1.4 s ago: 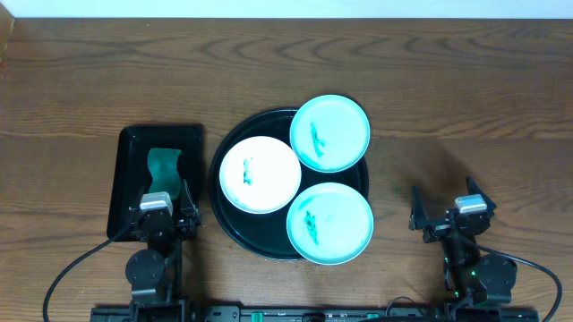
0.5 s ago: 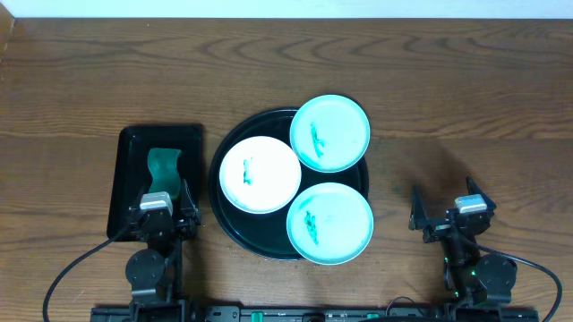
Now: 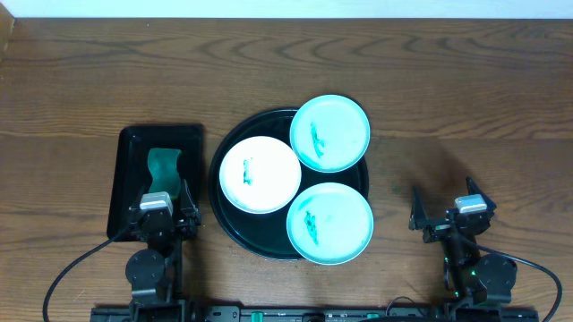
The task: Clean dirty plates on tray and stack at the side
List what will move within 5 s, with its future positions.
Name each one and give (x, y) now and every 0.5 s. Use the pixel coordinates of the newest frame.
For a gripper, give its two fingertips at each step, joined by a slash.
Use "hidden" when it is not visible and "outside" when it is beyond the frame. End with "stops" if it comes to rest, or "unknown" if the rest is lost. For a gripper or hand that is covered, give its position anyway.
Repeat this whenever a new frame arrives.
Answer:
robot's left gripper: (149, 186)/(184, 182) (149, 186)/(184, 182) (149, 186)/(184, 182) (147, 186)/(183, 182) (136, 162)/(174, 159) (142, 157)/(180, 154) (168, 159)/(201, 156) (165, 157)/(198, 154) (133, 167)/(168, 158) (128, 175)/(163, 164) (134, 178)/(167, 169)
robot's right gripper: (415, 186)/(465, 178) (415, 186)/(465, 178) (416, 185)/(466, 178) (420, 185)/(471, 179) (423, 159)/(474, 152) (405, 134)/(448, 126) (366, 136)/(398, 128) (306, 132)/(345, 129) (286, 167)/(304, 164) (288, 168)/(301, 165) (293, 173)/(301, 171)

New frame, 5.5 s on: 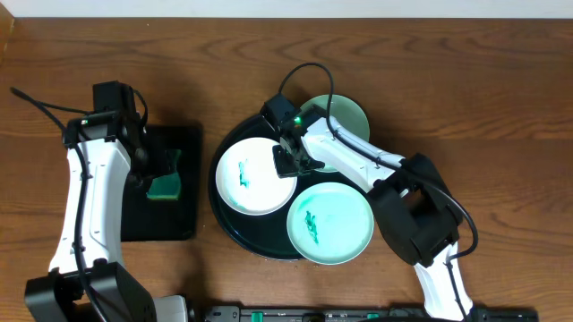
green sponge: (164, 174) (164, 174) (165, 175) (165, 176) (168, 164) (202, 160) (233, 169) (249, 177) (258, 181) (254, 178) (249, 172)
robot's left gripper: (134, 176)/(166, 167) (146, 166)/(172, 162) (157, 175)/(176, 173) (167, 175)/(169, 175) (158, 160)/(161, 159) (207, 153)/(209, 152) (231, 173)/(233, 172) (241, 175)/(243, 174) (268, 182)/(270, 182) (244, 176)/(246, 175) (276, 187)/(278, 187)

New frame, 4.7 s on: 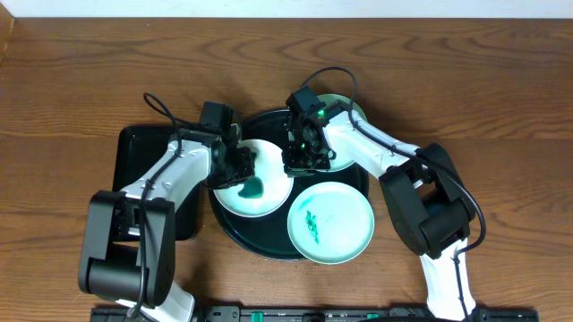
white plate: (253, 178) (253, 177) (253, 176) (252, 177) (252, 178) (253, 178) (253, 176) (253, 176) (255, 172) (260, 145) (274, 123)
green sponge: (251, 175) (248, 170) (245, 166) (245, 172) (251, 178) (246, 179) (225, 172) (209, 164) (169, 166) (161, 166) (161, 166)
robot's left gripper: (249, 177)/(251, 177) (275, 184)/(276, 184) (240, 165)/(242, 164) (228, 185)/(230, 185) (250, 197)/(252, 197) (258, 176)/(260, 176) (221, 171)/(223, 171) (205, 160)/(208, 160) (157, 161)/(160, 160) (152, 164)/(155, 162) (152, 163)/(154, 162)
robot's right gripper: (291, 175)/(291, 175) (291, 175)/(291, 175) (291, 176)/(291, 176) (290, 176)/(290, 176) (290, 177)/(290, 177) (291, 177)/(291, 177) (291, 177)/(291, 177) (291, 176)/(291, 176) (290, 164)/(290, 164) (295, 135)/(295, 135) (306, 117)/(306, 117)

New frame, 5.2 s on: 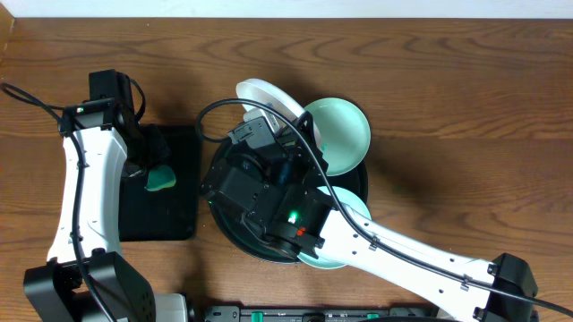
white plate: (279, 117) (257, 146) (264, 154) (309, 130) (387, 148) (417, 164) (413, 173) stops
mint green plate: (329, 227) (329, 227) (329, 227) (329, 227) (329, 227) (329, 227) (329, 227) (329, 227) (329, 227) (326, 224) (313, 209)
robot's right gripper: (308, 116)/(308, 116) (297, 137)/(297, 137) (305, 135)/(305, 135) (369, 111)/(369, 111) (452, 151)/(452, 151) (463, 168)/(463, 168) (448, 180)/(457, 183) (402, 183)/(413, 186) (361, 220)/(373, 220) (366, 214)/(370, 214) (342, 183)/(342, 183)

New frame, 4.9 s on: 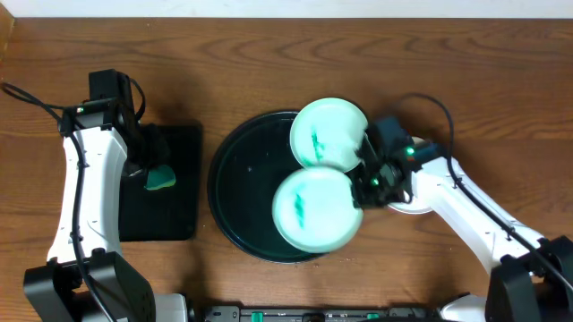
mint green plate: (317, 209) (299, 206) (281, 203) (262, 200) stops
green sponge: (161, 166) (186, 169) (211, 172) (236, 175) (246, 197) (247, 199) (249, 197) (250, 196) (251, 196) (260, 195) (265, 198)
robot's left gripper: (152, 162)/(154, 161) (152, 163)/(154, 162) (166, 158)/(168, 157) (234, 174)/(237, 173) (235, 196)/(237, 195) (246, 197)/(248, 196) (251, 195)/(253, 195) (251, 195)/(253, 195) (255, 195)/(257, 194) (254, 195)/(256, 195) (275, 197)/(277, 197)
robot's right gripper: (355, 198)/(355, 198) (311, 169)/(311, 169) (300, 189)/(300, 189) stops

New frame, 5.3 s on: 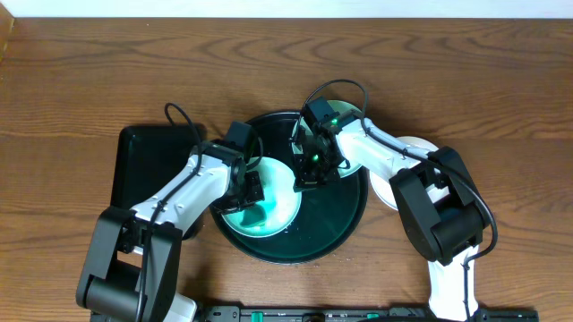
mint green plate: (260, 197) (259, 187) (258, 185) (258, 187) (257, 191) (257, 191) (260, 191) (263, 191) (266, 188) (268, 171) (271, 153)
mint green plate: (331, 140) (339, 150) (339, 151) (338, 149) (335, 142) (335, 142) (333, 140) stops
green sponge: (253, 204) (251, 189) (257, 186) (253, 183) (261, 191) (259, 176) (227, 168) (194, 161) (168, 155) (163, 157) (159, 159)
robot's left gripper: (247, 205)/(249, 205) (246, 186)/(248, 186) (264, 186)/(266, 186) (239, 182)/(241, 182) (269, 193)/(271, 193) (249, 179)/(251, 179) (237, 202)/(239, 202) (219, 154)/(222, 154) (154, 153)/(157, 152) (148, 156)/(150, 155) (148, 156)/(150, 155)
robot's right gripper: (297, 188)/(297, 188) (296, 189)/(296, 189) (296, 189)/(296, 189) (296, 189)/(296, 189) (295, 187)/(295, 187) (295, 187)/(295, 187) (295, 187)/(295, 187) (295, 188)/(295, 188) (304, 170)/(304, 170) (308, 146)/(308, 146) (310, 132)/(310, 132)

